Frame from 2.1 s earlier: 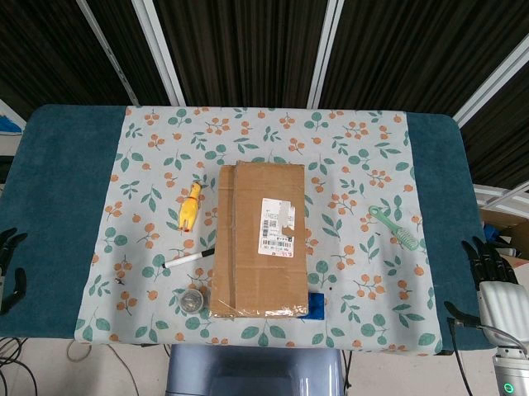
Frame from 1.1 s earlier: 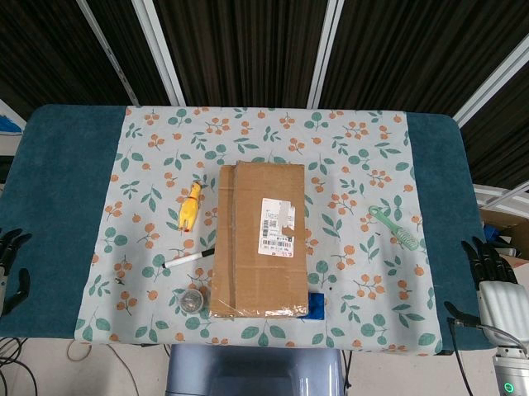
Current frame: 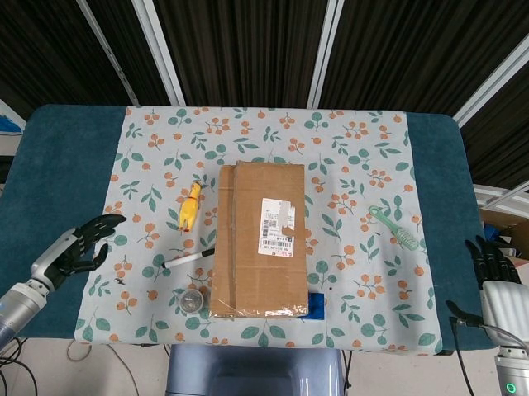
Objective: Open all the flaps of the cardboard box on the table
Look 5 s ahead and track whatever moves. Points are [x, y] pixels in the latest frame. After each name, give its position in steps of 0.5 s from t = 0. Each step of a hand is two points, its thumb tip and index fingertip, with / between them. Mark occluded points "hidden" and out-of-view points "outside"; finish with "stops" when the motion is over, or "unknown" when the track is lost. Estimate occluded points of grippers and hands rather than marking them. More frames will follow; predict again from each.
left hand: [106, 245]/[125, 219] [132, 221]/[141, 186] [159, 218]/[170, 180] [178, 219]/[191, 182] [193, 218]/[207, 183] [203, 215]/[216, 180] [211, 215]/[220, 178] [221, 214]/[230, 176] [232, 213]/[240, 176] [246, 205]/[252, 168] [258, 207]/[272, 169]
right hand: [447, 302]/[466, 241] [443, 303]/[459, 243] stops

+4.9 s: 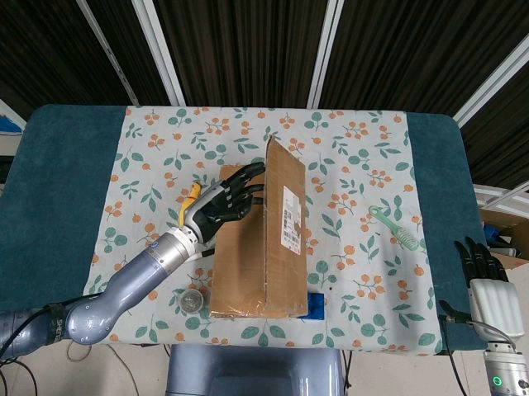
left hand: [250, 205]/[264, 165] [286, 220]/[303, 183] [307, 238]/[331, 199] [302, 243]/[331, 213] [253, 211]/[279, 184] [172, 196]/[193, 164] [108, 219]/[123, 185] [60, 256]/[69, 222] [51, 257]/[58, 223] [44, 252]/[49, 218] [40, 250]/[45, 216]
right hand: [441, 301]/[455, 242] [439, 302]/[453, 242] [440, 301]/[455, 242] [440, 301]/[455, 241] [439, 301]/[453, 241] [440, 285]/[451, 224] [430, 242]/[436, 188] [399, 197]/[393, 166] [380, 179]/[358, 174] [364, 194]/[343, 186] [345, 203]/[326, 194]

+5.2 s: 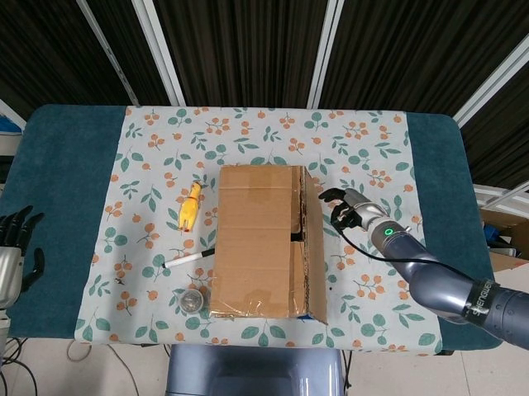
brown cardboard box: [267, 243] [266, 243] [260, 244] [252, 245] [251, 245] [252, 245] [252, 245] [252, 243] stops
left hand: [39, 249]/[43, 215] [35, 248]/[39, 214] [32, 247]/[35, 212] [29, 245]/[31, 211] [28, 245]/[29, 210] [26, 245]/[28, 210] [24, 244]/[25, 209] [21, 243]/[21, 208] [18, 242]/[17, 207] [15, 241]/[13, 206] [12, 241]/[9, 205]
right hand: [338, 207]/[319, 197] [323, 211]/[305, 201] [311, 214]/[294, 204] [304, 212]/[286, 203] [299, 209]/[283, 202] [294, 211]/[276, 204] [287, 214]/[266, 206] [279, 209]/[257, 200] [270, 214]/[248, 183] [260, 225]/[238, 176] [250, 230]/[226, 180]

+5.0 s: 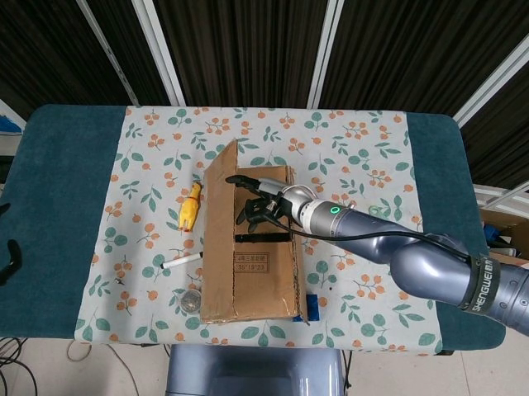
brown cardboard box: [252, 240] [252, 240] [245, 241] [233, 245] [231, 247] [238, 247] stops
left hand: [12, 241]/[9, 205] [11, 241]/[7, 205] [11, 241]/[7, 205] [11, 241]/[8, 205] [12, 242]/[9, 205] [18, 243]/[16, 207] [34, 246]/[36, 211] [72, 240]/[81, 207] [136, 228]/[153, 200] [192, 229]/[216, 208] [225, 241]/[249, 224]
right hand: [250, 230]/[226, 180] [235, 232]/[209, 180] [220, 243]/[192, 191] [201, 262]/[171, 210] [196, 264]/[167, 215] [242, 233]/[224, 181] [337, 206]/[335, 144] [405, 217]/[409, 154] [424, 230]/[429, 169] [429, 233]/[434, 173] [435, 242]/[441, 182]

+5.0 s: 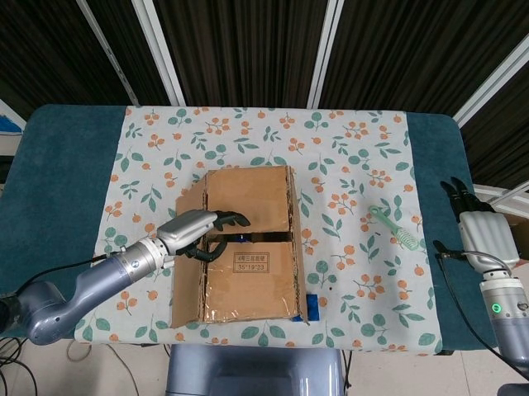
left hand: [225, 241]/[249, 224] [240, 247]/[264, 230] [244, 251]/[268, 237] [248, 256]/[271, 240] [250, 252]/[274, 242] [254, 249]/[281, 238] [258, 246]/[287, 228] [263, 252]/[295, 225] [269, 274]/[307, 247] [272, 293]/[317, 264] [266, 300]/[312, 270]
right hand: [435, 242]/[441, 182] [444, 267]/[454, 210] [447, 268]/[458, 210] [450, 269]/[462, 211] [456, 269]/[471, 212] [461, 268]/[477, 211] [464, 268]/[481, 210] [467, 269]/[485, 212] [469, 271]/[488, 214] stops

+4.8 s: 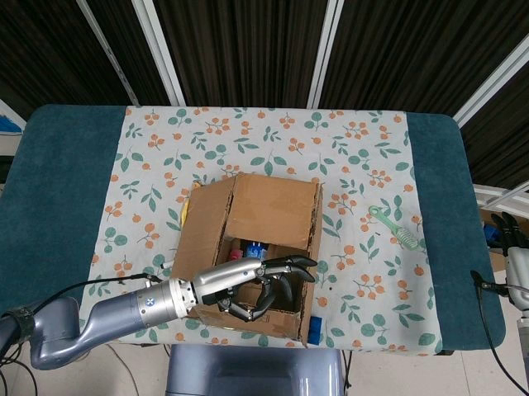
brown cardboard box: [245, 255] [245, 256] [245, 260] [244, 269] [244, 277] stops
left hand: [272, 295]/[317, 264] [256, 309]/[305, 279] [236, 321]/[285, 292] [223, 331]/[268, 305] [215, 330]/[257, 307] [212, 301]/[252, 272] [170, 258]/[198, 236] [101, 242]/[116, 212] [68, 254]/[77, 222] [65, 255]/[73, 223] [60, 256]/[68, 223]
right hand: [472, 271]/[492, 215] [473, 271]/[493, 214] [474, 272]/[496, 216] [477, 274]/[498, 218] [479, 275]/[501, 219] [475, 275]/[496, 218] [456, 259]/[469, 199] [416, 239]/[418, 175] [368, 236]/[358, 174] [327, 247]/[309, 185] [289, 255]/[269, 195]

